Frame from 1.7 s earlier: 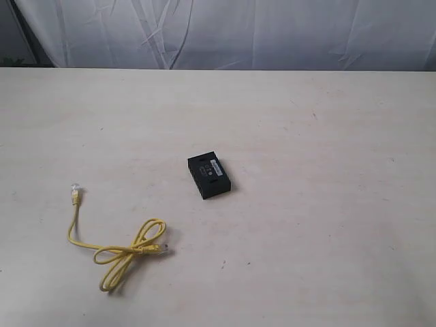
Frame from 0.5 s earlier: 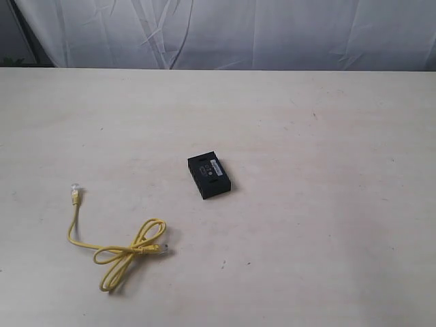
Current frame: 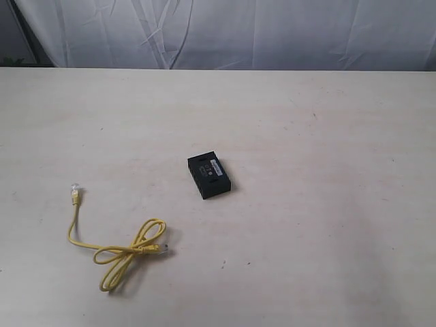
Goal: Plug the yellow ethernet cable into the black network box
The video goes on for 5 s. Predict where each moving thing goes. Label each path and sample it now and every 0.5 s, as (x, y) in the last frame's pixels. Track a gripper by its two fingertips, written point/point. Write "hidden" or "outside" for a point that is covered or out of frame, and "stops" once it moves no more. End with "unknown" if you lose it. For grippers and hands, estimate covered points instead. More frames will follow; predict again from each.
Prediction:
yellow ethernet cable: (120, 247) (120, 247) (120, 247) (120, 247) (120, 247) (120, 247) (120, 247) (104, 248) (78, 249) (51, 250) (55, 247)
robot's left gripper: outside outside outside outside/(28, 193) (47, 193)/(77, 195) (51, 201)/(81, 204) (59, 197)/(88, 201) (69, 205)/(98, 209) (76, 202)/(82, 205) (82, 180)/(85, 186) (122, 189)/(125, 195)
robot's right gripper: outside (416, 82)/(416, 82) (351, 112)/(351, 112) (299, 123)/(299, 123) (285, 132)/(285, 132) (268, 122)/(268, 122) (250, 147)/(250, 147) (250, 146)/(250, 146) (248, 147)/(248, 147) (248, 149)/(248, 149) (241, 157)/(241, 157)

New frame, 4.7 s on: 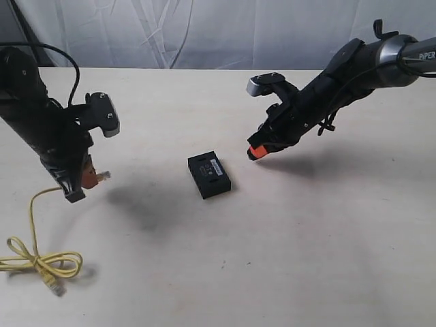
yellow ethernet cable: (41, 251) (64, 245) (88, 240) (102, 236) (103, 237) (105, 237) (101, 246) (108, 246) (112, 246) (113, 251) (114, 255)
robot's left gripper: (92, 180)/(94, 187) (152, 188)/(155, 193) (165, 183)/(168, 188) (175, 183)/(179, 188) (179, 183)/(183, 187) (178, 186)/(181, 191) (169, 191)/(173, 195) (181, 190)/(186, 195) (186, 190)/(191, 194) (186, 196)/(190, 200) (187, 197)/(191, 200)
robot's right gripper: (248, 155)/(248, 155) (236, 155)/(236, 155) (222, 160)/(222, 160) (219, 161)/(219, 161) (216, 161)/(216, 161) (218, 160)/(218, 160) (215, 160)/(215, 160) (219, 163)/(219, 163) (219, 165)/(219, 165) stops

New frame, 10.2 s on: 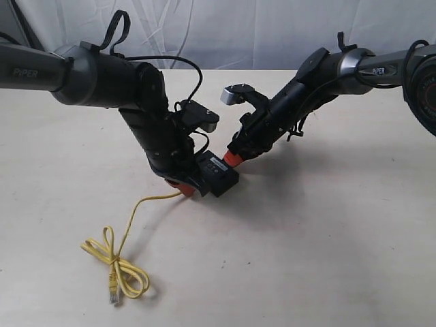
yellow ethernet cable: (123, 253) (122, 254) (121, 255) (121, 256) (121, 260) stops
robot's left gripper: (191, 191)/(196, 196) (183, 192)/(187, 196) (175, 189)/(178, 194) (188, 199)/(192, 204) (190, 202)/(193, 207) (189, 200)/(193, 205) (189, 200)/(193, 205) (189, 199)/(193, 204) (189, 198)/(193, 203) (190, 197)/(193, 202) (192, 200)/(197, 204)

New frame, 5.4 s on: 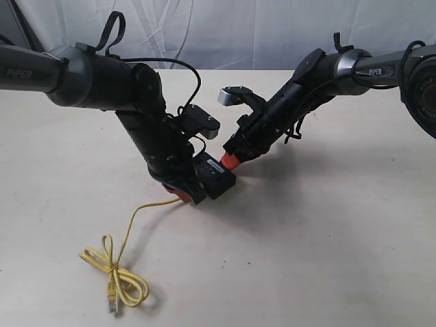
yellow ethernet cable: (123, 261) (122, 263) (125, 266) (125, 267) (125, 267) (125, 266) (125, 268) (126, 269) stops
robot's left gripper: (190, 197)/(194, 202) (188, 201)/(193, 206) (192, 201)/(196, 205) (191, 203)/(196, 207) (191, 202)/(196, 206) (189, 200)/(194, 204) (187, 196)/(192, 200) (193, 205)/(199, 210) (193, 204)/(198, 209) (191, 202)/(196, 206) (190, 201)/(195, 206)

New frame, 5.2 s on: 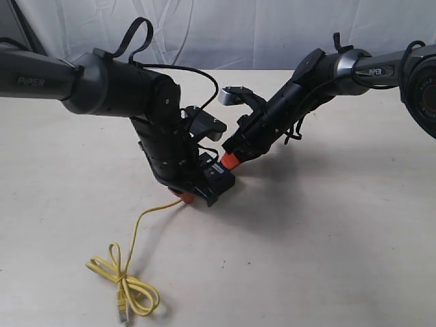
yellow ethernet cable: (129, 268) (129, 268) (129, 268) (130, 269) (132, 268) (134, 267) (135, 264) (134, 262) (108, 253) (112, 243) (112, 243)
robot's left gripper: (188, 201)/(194, 205) (189, 198)/(194, 203) (190, 199)/(195, 204) (193, 201)/(198, 205) (195, 199)/(200, 203) (195, 196)/(201, 200) (193, 194)/(198, 199) (183, 193)/(187, 198) (155, 189)/(157, 194) (176, 180)/(178, 185) (177, 183)/(179, 188)
robot's right gripper: (219, 172)/(219, 172) (219, 172)/(219, 172) (219, 173)/(219, 173) (219, 173)/(219, 173) (219, 171)/(219, 171) (223, 172)/(223, 172) (223, 173)/(223, 173) (223, 179)/(223, 179) (222, 174)/(222, 174) (220, 161)/(220, 161) (220, 161)/(220, 161)

